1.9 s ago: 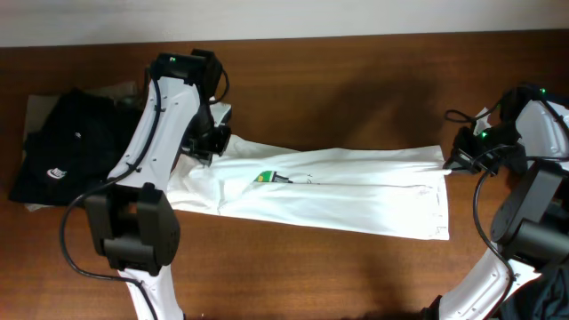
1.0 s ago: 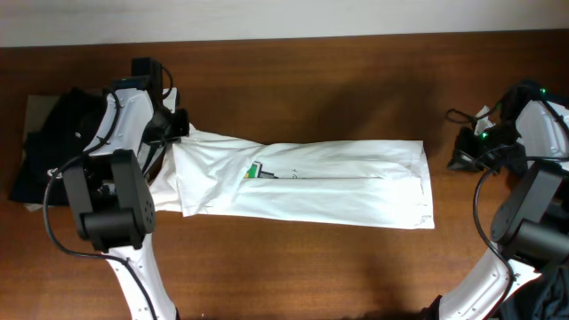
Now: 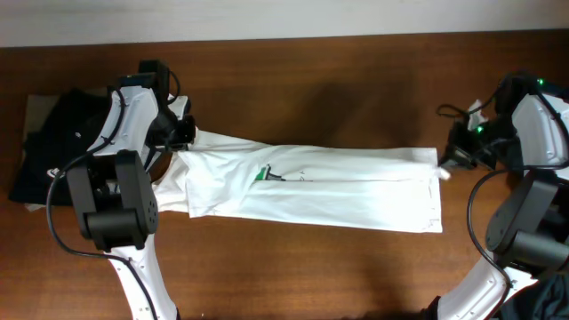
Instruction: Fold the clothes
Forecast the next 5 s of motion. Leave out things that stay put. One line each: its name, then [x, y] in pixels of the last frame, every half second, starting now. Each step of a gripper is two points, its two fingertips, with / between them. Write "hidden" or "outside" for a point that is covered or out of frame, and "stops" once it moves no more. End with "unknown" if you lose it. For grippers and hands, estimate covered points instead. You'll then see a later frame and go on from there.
white t-shirt: [299, 184] [300, 185] [308, 180] [317, 177] [318, 176] [318, 176] [325, 172] [325, 172] [320, 177] stops
robot's left gripper: [187, 150]/[187, 150] [177, 169]/[194, 167] [177, 166]/[195, 165] [181, 167]/[198, 166] [190, 167]/[206, 165] [190, 163]/[206, 161] [190, 163]/[206, 161] [190, 163]/[206, 161] [190, 167]/[207, 166] [184, 151]/[211, 148] [171, 134]/[203, 133]
robot's right gripper: [440, 164]/[440, 164] [431, 178]/[446, 186] [434, 170]/[435, 170] [438, 163]/[454, 174] [451, 150]/[460, 156] [430, 156]/[439, 161] [456, 114]/[456, 114] [455, 118]/[455, 118] [460, 165]/[476, 173] [458, 163]/[486, 179] [434, 181]/[435, 182]

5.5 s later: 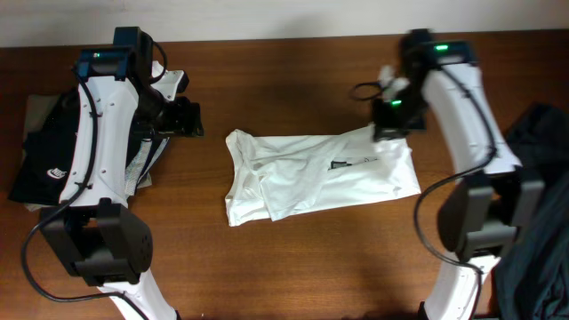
white t-shirt: [318, 173] [316, 174] [315, 174] [316, 174] [281, 171] [259, 170] [261, 167] [260, 166] [258, 166] [258, 166] [207, 135]
robot's left gripper: [170, 136]/[203, 134] [166, 135]/[207, 133] [185, 157]/[224, 155] [246, 181]/[276, 171] [203, 135]/[203, 135] [256, 168]/[293, 185] [242, 128]/[242, 128] [234, 127]/[251, 130] [219, 184]/[220, 184] [207, 140]/[238, 136] [247, 148]/[247, 148]
robot's right gripper: [374, 139]/[375, 139] [312, 165]/[331, 166] [308, 158]/[308, 158] [370, 135]/[370, 135] [371, 138]/[371, 138] [371, 140]/[371, 140] [411, 134]/[412, 135] [367, 134]/[371, 134] [292, 219]/[294, 219] [304, 178]/[309, 178] [310, 180]/[315, 180]

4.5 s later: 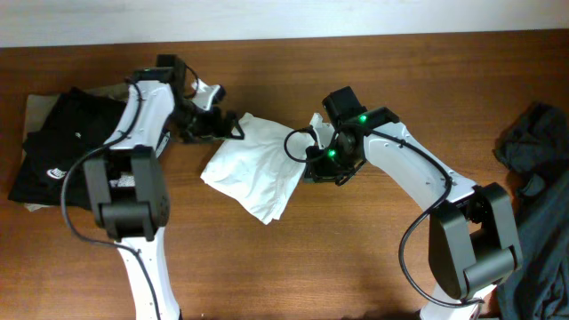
white t-shirt: [258, 166] [201, 132] [123, 121] [86, 142] stops
robot's left gripper: [213, 140]/[242, 136] [240, 139]/[240, 139] [47, 118]/[51, 115] [93, 52]/[151, 62] [172, 147]/[222, 163] [177, 152]/[226, 167] [177, 152]/[226, 167] [177, 152]/[226, 166] [121, 153]/[180, 162] [161, 205]/[209, 215] [161, 205]/[209, 214]
robot's right gripper: [304, 178]/[309, 178] [313, 177]/[318, 178] [339, 162]/[343, 164] [374, 110]/[392, 108] [426, 146]/[484, 134] [424, 189]/[479, 186] [398, 198]/[444, 195] stops

